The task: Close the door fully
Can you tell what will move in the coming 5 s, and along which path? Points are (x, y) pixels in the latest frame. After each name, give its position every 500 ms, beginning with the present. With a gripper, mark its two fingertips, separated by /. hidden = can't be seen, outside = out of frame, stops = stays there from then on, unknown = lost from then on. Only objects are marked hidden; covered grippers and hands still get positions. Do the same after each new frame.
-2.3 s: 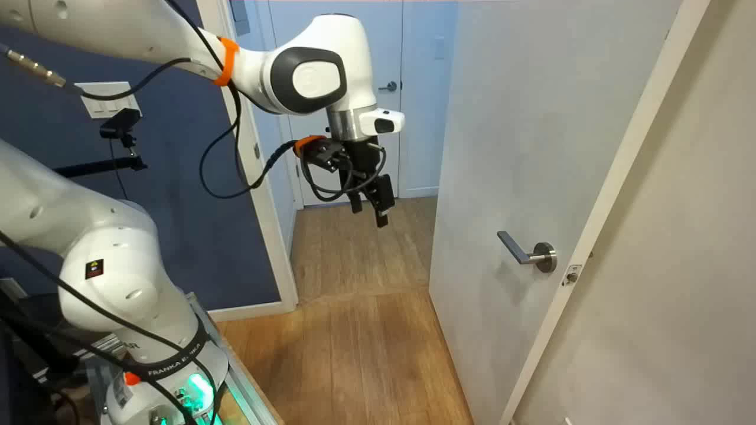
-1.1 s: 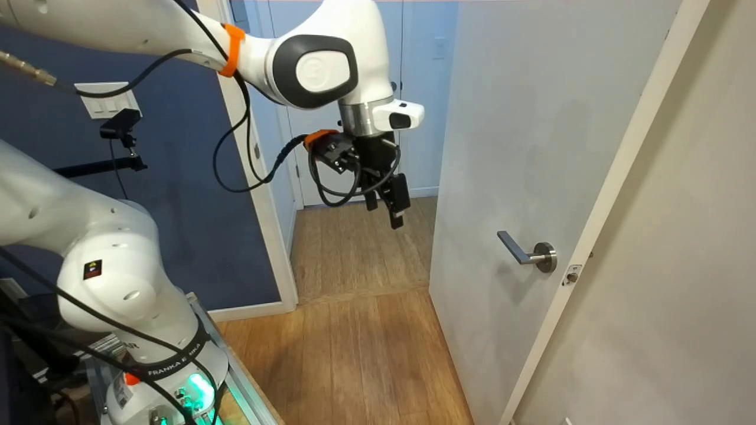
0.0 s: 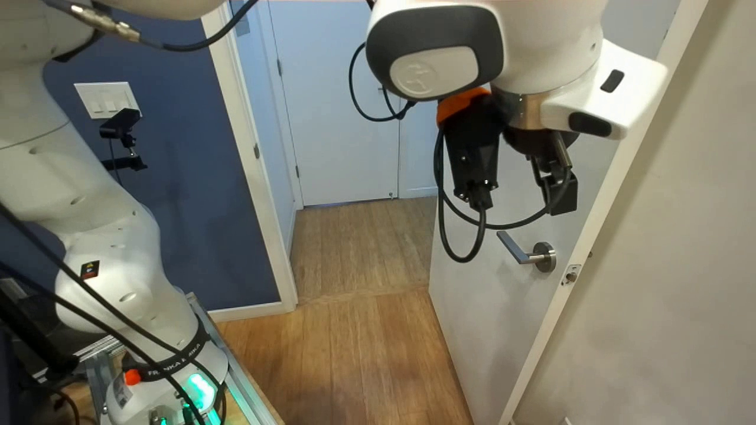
white door with lever handle: (534, 172) (534, 172) (534, 172) (534, 172) (534, 172) (534, 172) (531, 173) (526, 175) (521, 176) (484, 182) (437, 180)
gripper: (553, 208)/(534, 160) (552, 209)/(534, 161) (592, 213)/(581, 157) (643, 213)/(641, 150) (650, 207)/(652, 144) (651, 189)/(658, 133) (657, 148)/(663, 126) (647, 137)/(647, 136) (617, 139)/(617, 138) (544, 139)/(544, 139) (448, 113)/(448, 113)

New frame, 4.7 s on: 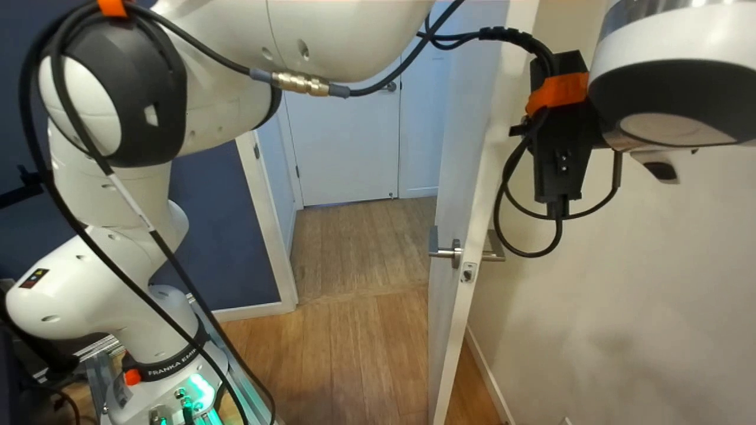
white door with lever handle: (470, 184) (420, 179) (391, 171) (364, 164) (355, 158) (350, 151) (349, 145) (352, 140) stops
gripper: (512, 135)/(512, 134) (432, 110)/(432, 109) (405, 95)/(405, 95) (338, 69)/(338, 68) (329, 68)/(329, 67) (312, 65)/(311, 64) (288, 54)/(288, 54) (292, 51)/(292, 51) (310, 55)/(310, 55) (335, 96)/(324, 85) (346, 133)/(325, 114)

